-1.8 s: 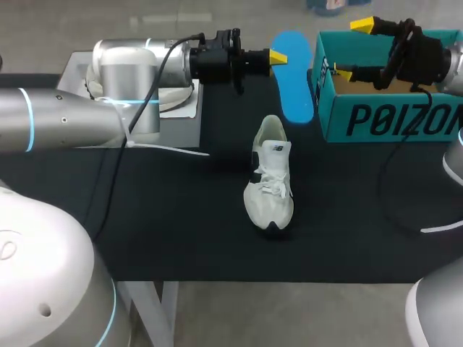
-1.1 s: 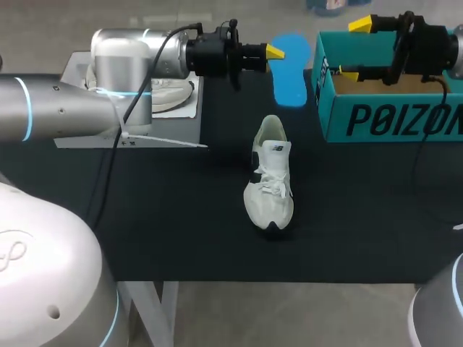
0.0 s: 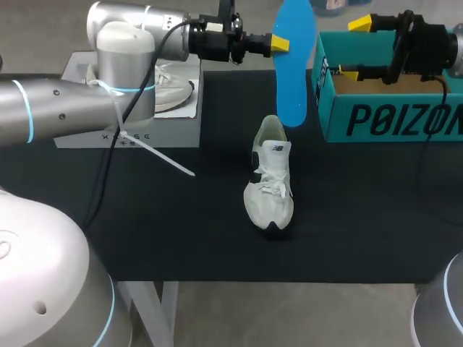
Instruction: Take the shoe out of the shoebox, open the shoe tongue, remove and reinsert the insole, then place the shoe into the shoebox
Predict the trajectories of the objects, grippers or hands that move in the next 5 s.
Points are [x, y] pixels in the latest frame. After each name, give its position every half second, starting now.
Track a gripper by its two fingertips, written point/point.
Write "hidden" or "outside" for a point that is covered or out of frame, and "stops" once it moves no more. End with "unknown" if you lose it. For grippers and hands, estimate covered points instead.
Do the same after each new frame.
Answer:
black and blue insole: [294, 58] [293, 56] [292, 50] [292, 44] [292, 42] [297, 42] [304, 41] [310, 41] [315, 42] stops
robot's left gripper: [288, 48]/[288, 47] [287, 50]/[288, 50] [287, 50]/[287, 50] [286, 41]/[287, 42] [283, 49]/[283, 51] [287, 51]/[287, 54] [292, 44]/[291, 46] [300, 40]/[299, 41] [305, 45]/[305, 46] [305, 44]/[305, 45] [308, 40]/[306, 46]
robot's right gripper: [348, 29]/[340, 66] [348, 29]/[340, 66] [348, 29]/[340, 66] [348, 29]/[340, 66] [348, 29]/[340, 66] [348, 28]/[339, 66] [345, 22]/[337, 61] [338, 31]/[333, 54] [333, 32]/[329, 53] [324, 38]/[322, 54] [318, 49]/[318, 51]

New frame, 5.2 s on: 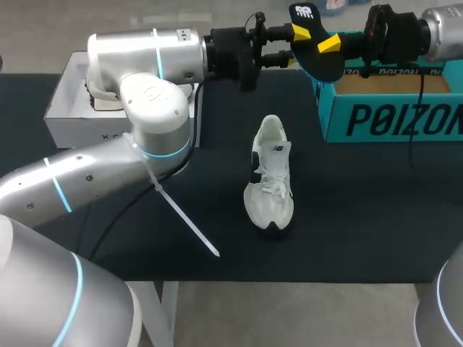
black and blue insole: [316, 44] [319, 46] [324, 47] [328, 48] [331, 50] [332, 51] [325, 45] [319, 38] [308, 37] [289, 43] [282, 51]
robot's left gripper: [308, 38]/[304, 53] [295, 27]/[285, 60] [271, 50]/[258, 84] [235, 87]/[215, 117] [217, 81]/[199, 114] [198, 82]/[179, 110] [183, 80]/[165, 108] stops
robot's right gripper: [318, 50]/[318, 52] [322, 52]/[322, 54] [327, 53]/[327, 55] [330, 55]/[329, 57] [335, 57]/[335, 59] [335, 58]/[335, 60] [334, 54]/[334, 56] [317, 46]/[317, 47] [308, 53]/[308, 53] [295, 52]/[296, 52] [284, 67]/[285, 67]

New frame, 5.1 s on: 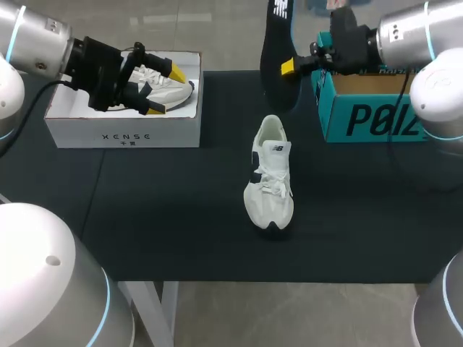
black and blue insole: [280, 52] [279, 59] [279, 60] [278, 68] [274, 84] [274, 100] [273, 113] [273, 119] [273, 126] [271, 139] [270, 152]
robot's right gripper: [282, 70]/[283, 71] [280, 79]/[281, 80] [281, 83]/[282, 83] [277, 89]/[278, 89] [274, 104]/[274, 104] [276, 118]/[277, 118] [274, 136]/[275, 136] [273, 128]/[277, 128] [274, 138]/[275, 138] [277, 125]/[280, 125] [272, 144]/[273, 144]

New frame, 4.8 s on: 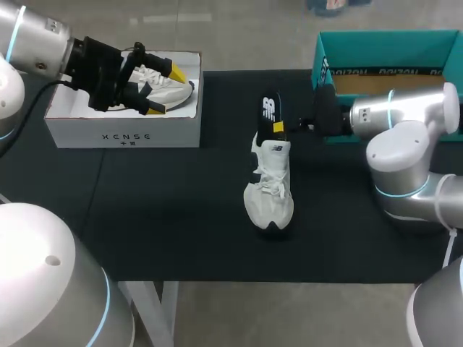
black and blue insole: [270, 145] [270, 163] [270, 165] [269, 176] stops
robot's right gripper: [274, 129]/[275, 129] [274, 146]/[277, 146] [273, 126]/[274, 126] [272, 149]/[273, 149] [268, 137]/[280, 138] [273, 135]/[275, 135] [272, 136]/[273, 136] [270, 138]/[279, 137] [262, 127]/[289, 125] [276, 121]/[282, 123] [282, 128]/[282, 128]

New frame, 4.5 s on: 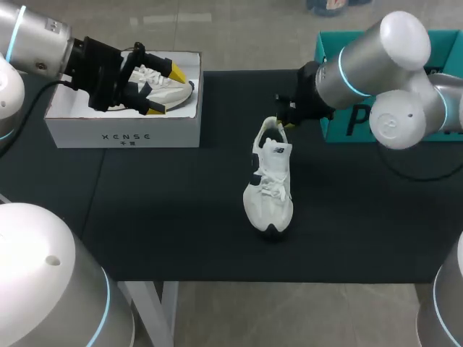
robot's right gripper: [276, 121]/[282, 123] [282, 128]/[282, 128] [279, 123]/[279, 123] [276, 130]/[276, 130] [269, 142]/[269, 142] [266, 151]/[266, 151] [267, 156]/[267, 156] [267, 146]/[267, 146] [271, 153]/[271, 153] [263, 156]/[281, 153] [254, 156]/[288, 152]

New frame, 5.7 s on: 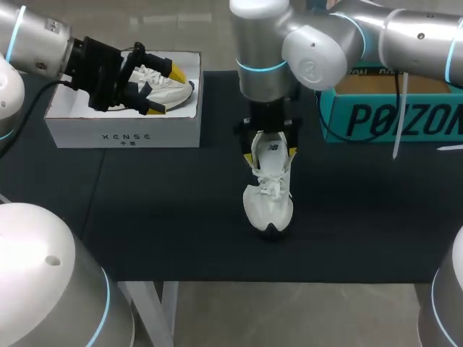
robot's right gripper: [252, 160]/[287, 156] [252, 165]/[287, 161] [253, 162]/[282, 158] [263, 152]/[266, 152] [276, 160]/[277, 160] [269, 153]/[269, 153] [270, 142]/[270, 142] [274, 131]/[274, 131] [275, 122]/[275, 115] [274, 127]/[272, 116] [277, 140]/[277, 132]

